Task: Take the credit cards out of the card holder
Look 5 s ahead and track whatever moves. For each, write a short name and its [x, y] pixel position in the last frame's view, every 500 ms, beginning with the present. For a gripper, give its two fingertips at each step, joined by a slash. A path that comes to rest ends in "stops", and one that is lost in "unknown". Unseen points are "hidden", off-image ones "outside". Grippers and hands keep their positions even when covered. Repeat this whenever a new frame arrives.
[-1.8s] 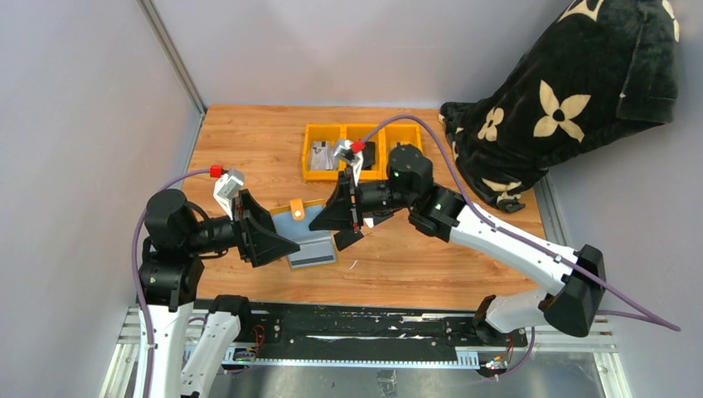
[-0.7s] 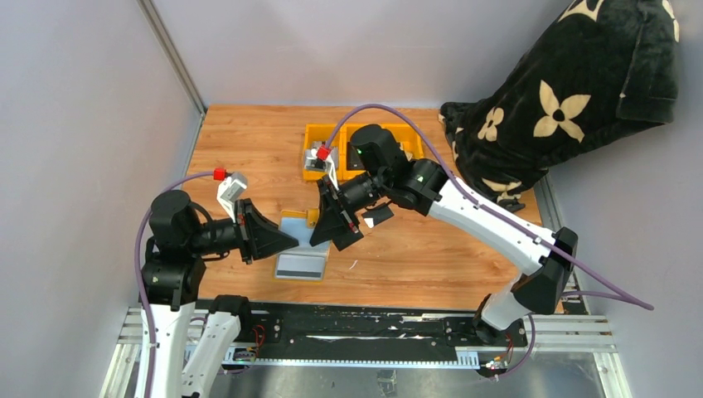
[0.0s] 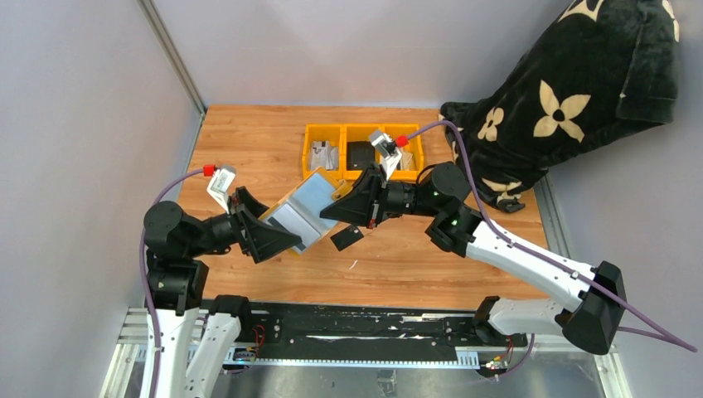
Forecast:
yellow card holder with blue sleeves: [305, 211] [307, 209] [309, 210] [310, 218] [313, 226] [314, 225] [310, 216] [306, 208] [304, 210] [302, 211] [303, 218]
robot's left gripper: [295, 220]/[301, 236] [296, 216]/[297, 221] [297, 217]/[297, 218] [296, 228]/[296, 230] [295, 229]/[298, 237] [297, 229]/[297, 233] [295, 224]/[295, 224] [291, 215]/[291, 215] [294, 220]/[294, 220] stops
robot's right gripper: [320, 211]/[320, 210] [323, 204]/[323, 204] [328, 212]/[330, 200] [320, 220]/[325, 198] [324, 225]/[324, 224] [326, 220]/[326, 219] [336, 205]/[340, 193] [323, 208]/[327, 193] [308, 222]/[311, 211] [302, 220]/[304, 215] [302, 220]/[302, 219]

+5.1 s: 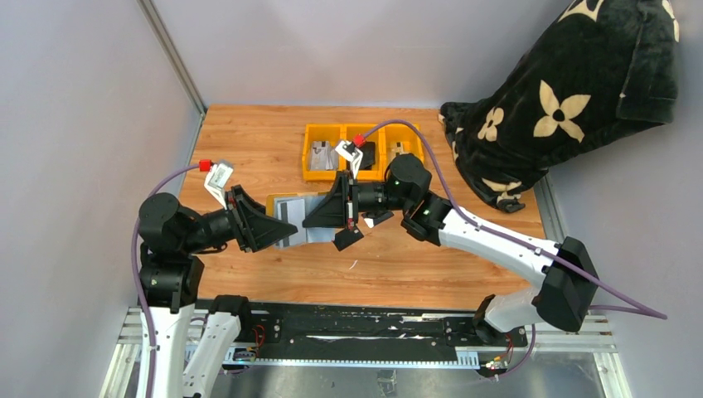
white card with black stripe: [292, 222] [303, 224] [304, 221] [303, 218] [305, 219] [307, 220] [309, 222] [306, 220] [303, 218] [301, 217] [299, 214]
robot's right gripper: [302, 222]/[302, 222] [308, 231]/[308, 231] [315, 235]/[314, 233] [317, 233]/[313, 225] [307, 228]/[307, 227] [314, 234]/[314, 234] [317, 235]/[315, 232] [314, 231]/[314, 231] [306, 226]/[306, 226] [309, 228]/[309, 228] [308, 225]/[306, 222]

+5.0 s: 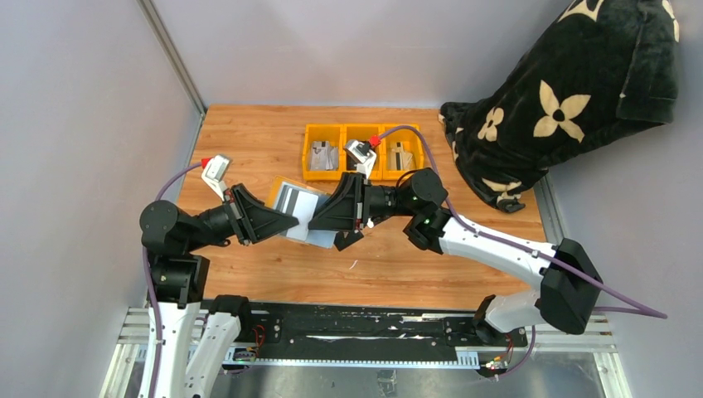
white card with black stripe: [299, 213] [298, 213] [307, 222] [311, 223] [312, 222] [332, 219] [376, 165] [367, 133] [337, 143] [325, 154] [324, 156]
robot's left gripper: [298, 218]/[298, 219] [297, 215]/[297, 218] [297, 215]/[297, 216] [297, 213]/[298, 214] [296, 212]/[296, 212] [296, 211]/[296, 212] [291, 208]/[291, 209] [291, 208]/[292, 209] [295, 200]/[295, 201] stops
robot's right gripper: [308, 224]/[306, 222] [305, 222]/[305, 222] [313, 230]/[313, 230] [318, 232]/[318, 232] [318, 229]/[314, 225] [330, 222]/[330, 222] [380, 167]/[380, 167] [381, 137]/[381, 137] [324, 148]/[324, 148] [322, 150]/[327, 151] [344, 128]/[366, 125]

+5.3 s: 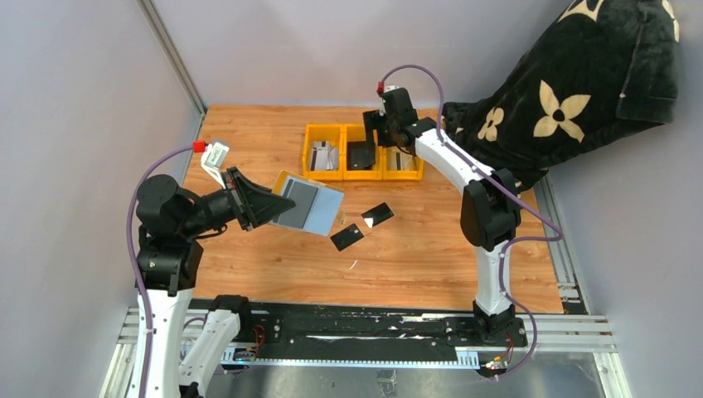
yellow card holder with blue sleeves: [305, 204] [306, 207] [306, 210] [307, 212] [309, 214] stops
white card with black stripe: [324, 156] [326, 160] [325, 174] [325, 181] stops
yellow three-compartment tray: [362, 152] [363, 153] [363, 168] [364, 177] stops
robot's left gripper: [293, 199]/[294, 200] [293, 202]/[293, 203] [292, 205]/[293, 206] [292, 206]/[292, 207] [294, 209]/[295, 210] [295, 210]/[295, 211] [295, 210]/[295, 211] [295, 210]/[296, 214] [295, 211]/[297, 216] [293, 210]/[293, 211] [293, 211]/[293, 211]
robot's right gripper: [367, 141]/[391, 137] [382, 154]/[387, 153] [387, 171]/[390, 171] [380, 180]/[401, 181] [339, 170]/[345, 164] [331, 219]/[325, 204] [321, 220]/[321, 218] [319, 216]/[319, 216] [321, 215]/[321, 214] [322, 215]/[322, 215] [316, 218]/[315, 212]

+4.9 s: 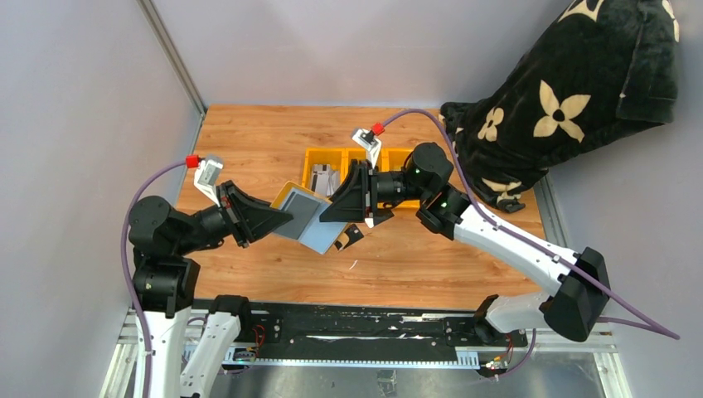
robot's right gripper: [319, 217]/[318, 211] [307, 218]/[306, 215] [306, 219]/[306, 219] [313, 223]/[313, 223] [315, 226]/[314, 224] [324, 235]/[323, 233] [317, 229]/[317, 229] stops

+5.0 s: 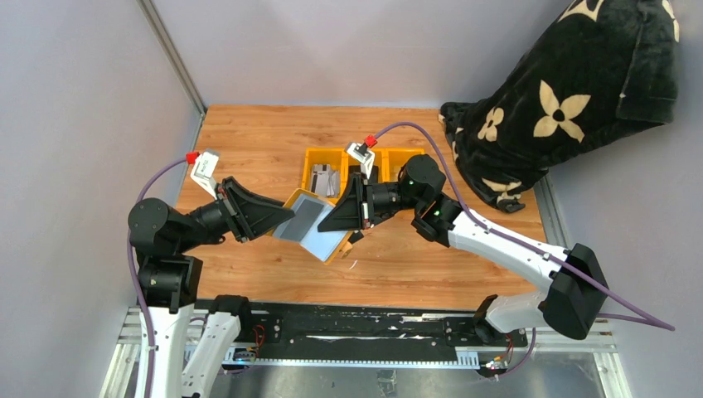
robot's left gripper: [293, 207]/[294, 210] [293, 208]/[293, 208] [294, 211]/[294, 211] [294, 215]/[294, 215] [294, 211]/[294, 212] [287, 207]/[289, 210] [277, 203]/[281, 206] [292, 208]/[294, 210] stops
robot's right gripper: [317, 227]/[317, 227] [318, 228]/[318, 228] [318, 229]/[318, 228] [310, 225]/[310, 225] [310, 224]/[310, 224] [309, 220]/[309, 220] [310, 220]/[310, 220] [310, 225]/[310, 224] [315, 227]/[313, 224] [349, 207]/[349, 193] [328, 225]/[326, 208]

